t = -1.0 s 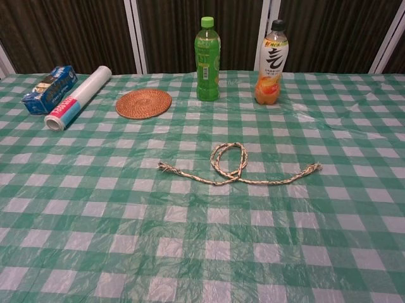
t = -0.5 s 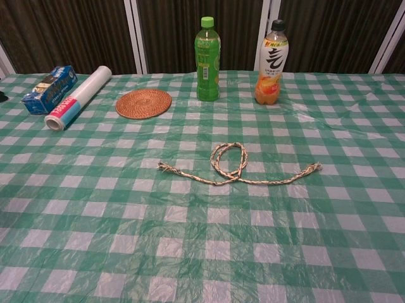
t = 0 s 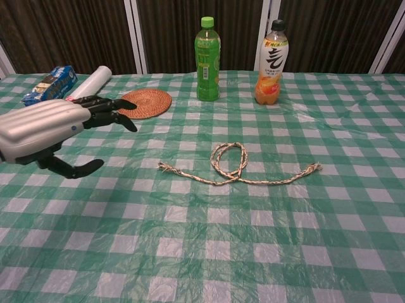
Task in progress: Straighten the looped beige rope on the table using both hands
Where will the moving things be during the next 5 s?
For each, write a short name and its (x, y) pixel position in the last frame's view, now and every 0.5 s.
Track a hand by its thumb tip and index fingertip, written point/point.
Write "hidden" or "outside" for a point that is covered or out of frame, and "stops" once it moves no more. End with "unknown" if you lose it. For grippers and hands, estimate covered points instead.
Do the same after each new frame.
beige braided rope: (237, 168) (237, 168) (237, 168) (237, 168) (235, 168) (232, 167) (226, 167) (222, 167) (220, 167) (220, 166) (219, 163)
left robot hand: (103, 162)/(136, 131) (154, 170)/(173, 155) (175, 174)/(188, 165) (173, 175)/(180, 172) (171, 174)/(173, 171) (161, 171)/(163, 169) (147, 168)/(149, 166) (134, 165)/(137, 162) (131, 163)/(134, 161) (131, 163)/(133, 161) (118, 160)/(120, 157)
right robot hand: outside outside outside outside outside outside (375, 150)/(364, 125) (314, 167)/(302, 154) (311, 169)/(306, 163) (312, 172)/(310, 168) (329, 161)/(327, 158)

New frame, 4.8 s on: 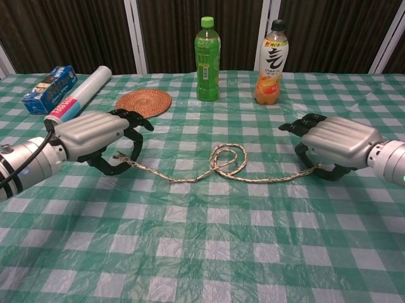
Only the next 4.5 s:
beige braided rope: (220, 166) (216, 158) (215, 153) (218, 149) (223, 150) (224, 164) (224, 167) stops
left robot hand: (131, 163)/(134, 161) (98, 155)/(100, 152) (62, 149)/(63, 146) (33, 150)/(35, 147) (31, 157)/(32, 154) (35, 166)/(37, 163) (32, 166)/(42, 139) (30, 166)/(46, 125) outside outside
right robot hand: (314, 170)/(312, 168) (351, 147)/(348, 144) (386, 133)/(384, 129) (404, 133)/(404, 129) outside outside outside outside outside outside

